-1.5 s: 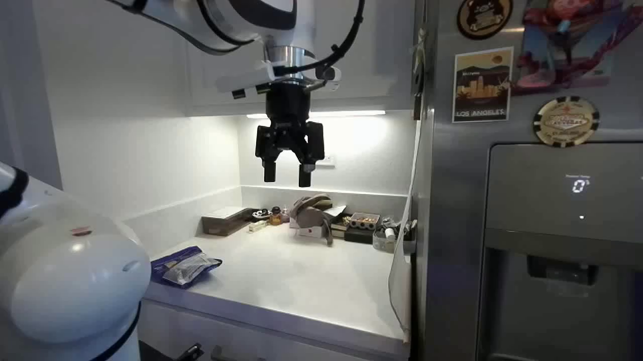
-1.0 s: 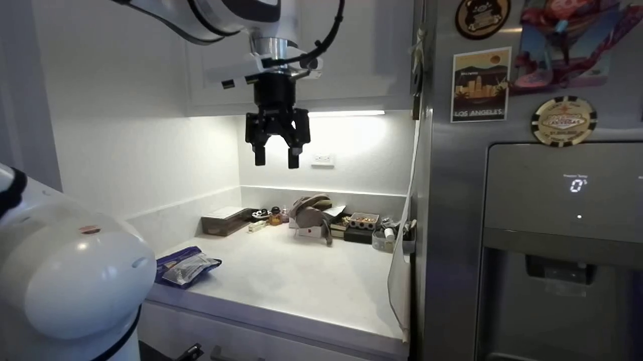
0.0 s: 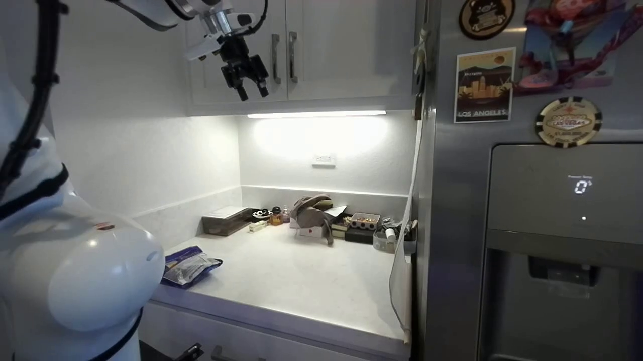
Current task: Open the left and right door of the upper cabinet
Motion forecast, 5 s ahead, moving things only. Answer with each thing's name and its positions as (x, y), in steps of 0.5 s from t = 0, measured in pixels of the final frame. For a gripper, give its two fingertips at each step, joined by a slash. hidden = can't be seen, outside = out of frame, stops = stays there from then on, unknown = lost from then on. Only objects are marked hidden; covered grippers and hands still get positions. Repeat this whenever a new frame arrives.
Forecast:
gripper: (266, 96)/(246, 100) (276, 74)/(258, 80) (285, 60)/(266, 67) (289, 54)/(270, 60) (288, 53)/(268, 59) (284, 52)/(263, 56) (281, 57)/(264, 59) (282, 57)/(267, 59) (281, 58)/(271, 59) (281, 66)/(271, 67) (280, 68)/(276, 68)

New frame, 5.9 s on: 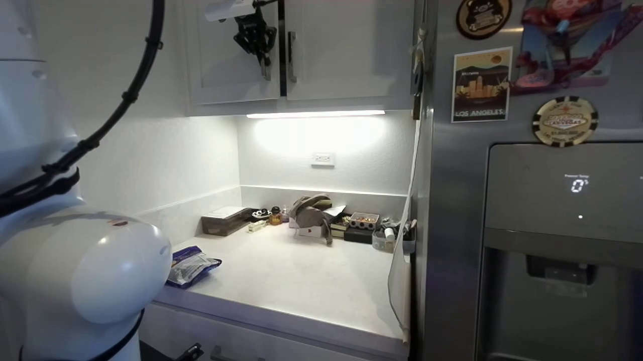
white cabinet door with metal handle: (233, 50) (224, 49) (215, 48) (198, 47) (183, 47) stops
gripper: (268, 65)/(264, 65) (254, 62)/(250, 62) (227, 57)/(222, 57) (193, 51)/(188, 52) (168, 48)/(162, 50) (146, 42)/(122, 47) (146, 29)/(107, 27) (120, 8)/outside outside outside outside

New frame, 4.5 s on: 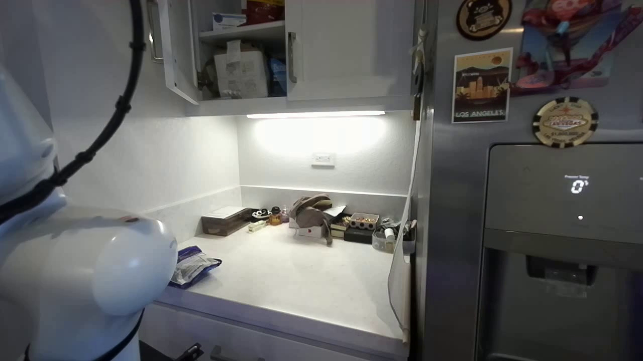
white cabinet door with metal handle: (180, 47) (180, 47) (181, 47) (179, 47) (170, 47) (158, 47) (145, 47) (135, 47) stops
gripper: outside outside outside outside outside outside outside (138, 2)/outside (166, 17)/(123, 6) (186, 45)/(147, 37) (221, 64)/(189, 63)

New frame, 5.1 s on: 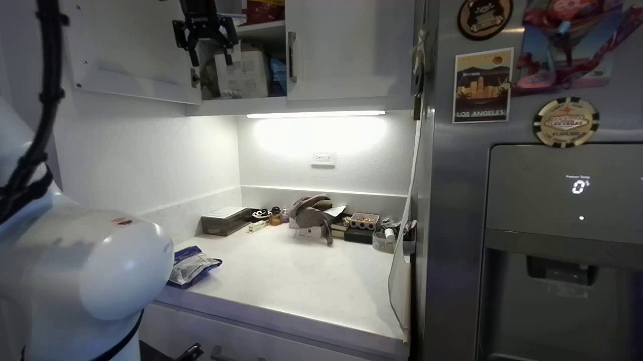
gripper: (229, 66)/(199, 67) (255, 70)/(229, 75) (275, 66)/(253, 74) (288, 64)/(268, 73) (294, 56)/(276, 65) (301, 53)/(284, 63) (303, 55)/(287, 64) (301, 55)/(285, 63) (300, 52)/(283, 60) stops

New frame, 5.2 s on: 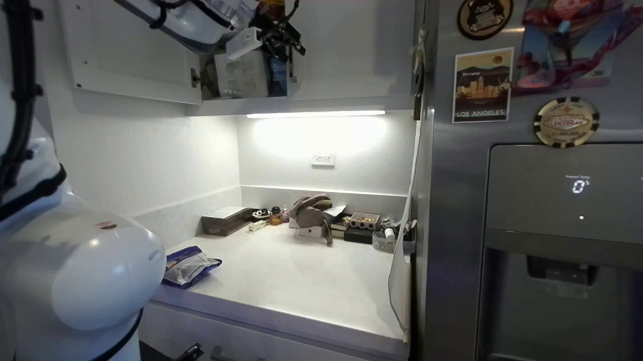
gripper: (304, 52)/(287, 59) (293, 58)/(288, 60) (293, 58)/(288, 60) (302, 53)/(287, 60) (299, 60)/(281, 68) (297, 66)/(289, 69) (296, 66)/(292, 67) (292, 63)/(288, 64) (288, 56)/(284, 58) (286, 46)/(283, 49) (269, 36)/(266, 40)

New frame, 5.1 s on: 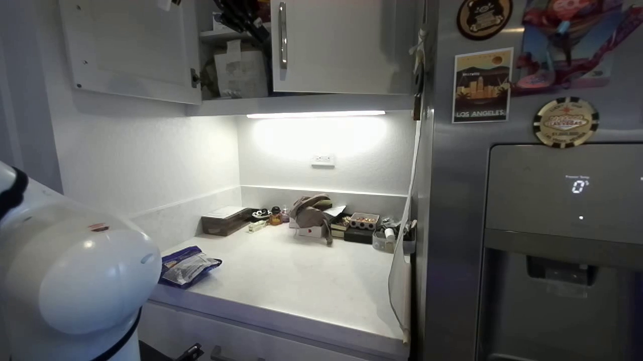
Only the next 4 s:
gripper: (268, 38)/(264, 42) (261, 45)/(257, 48) (264, 52)/(260, 54) (263, 53)/(262, 54) (273, 48)/(273, 48) (279, 39)/(278, 39) (286, 33)/(286, 33) (291, 34)/(291, 34) (294, 39)/(294, 39)

